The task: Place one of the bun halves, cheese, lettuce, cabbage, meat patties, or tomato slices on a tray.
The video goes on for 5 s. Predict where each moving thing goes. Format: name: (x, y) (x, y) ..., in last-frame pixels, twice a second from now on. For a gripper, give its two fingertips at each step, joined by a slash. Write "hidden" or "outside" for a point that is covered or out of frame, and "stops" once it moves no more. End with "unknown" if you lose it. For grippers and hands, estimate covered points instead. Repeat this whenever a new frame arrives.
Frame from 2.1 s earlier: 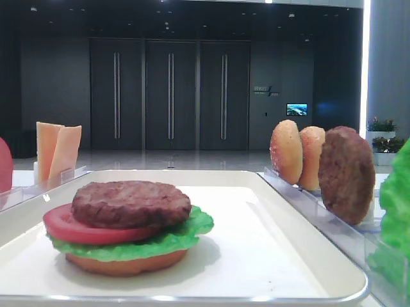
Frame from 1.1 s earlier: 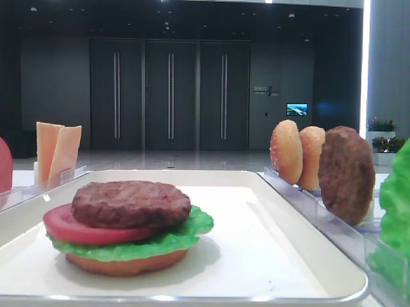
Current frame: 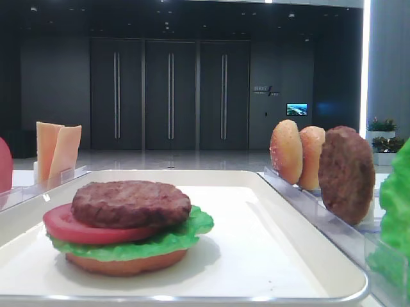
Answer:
orange cheese slice: (65, 156) (65, 156) (65, 156) (65, 156) (65, 156) (65, 156) (65, 156) (64, 156) (63, 156) (79, 135) (104, 100)
black robot gripper: outside outside outside outside (40, 88)/(79, 88) (48, 102)/(84, 103) (49, 126)/(85, 127) (48, 139)/(84, 142) (51, 143)/(81, 145) (70, 122)/(91, 124) (100, 86)/(109, 87)

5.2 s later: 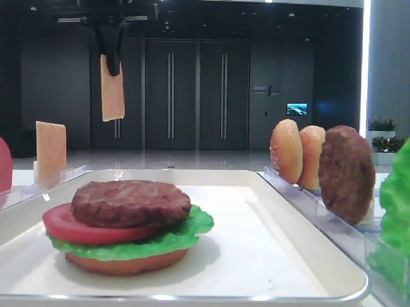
orange cheese slice: (112, 89) hidden hidden hidden (38, 83) (121, 37) (95, 41) (111, 94) (112, 133) (112, 138) (112, 149)
black robot gripper: (110, 74)/(115, 75) outside outside outside (20, 47)/(31, 42) (94, 11)/(104, 5) (72, 24)/(82, 15) (91, 83)/(101, 70) (91, 120)/(102, 108) (91, 125)/(102, 113) (91, 136)/(102, 123)

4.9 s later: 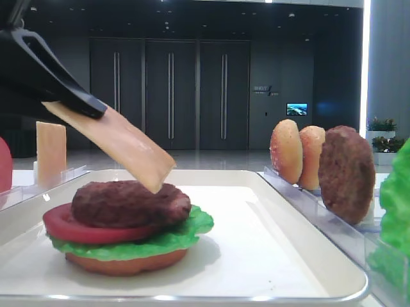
orange cheese slice: (112, 141) (112, 161) (112, 162) (109, 167) (111, 164) (107, 169) (105, 172) (103, 174) (107, 170) (113, 164) (112, 169)
black robot gripper: (92, 127)/(102, 114) (90, 147)/(102, 135) (90, 148)/(102, 136) (73, 154)/(118, 111) (76, 153)/(122, 106) (71, 158)/(119, 113) (69, 160)/(119, 114) (67, 162)/(119, 114) (72, 154)/(127, 109) (78, 144)/(136, 104) outside

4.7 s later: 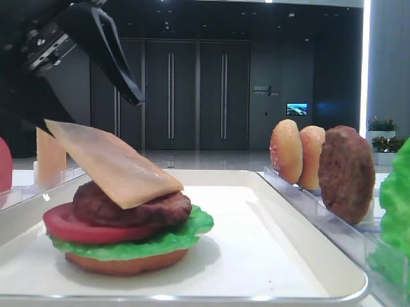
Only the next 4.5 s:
orange cheese slice: (115, 162) (111, 173) (108, 183) (106, 187) stops

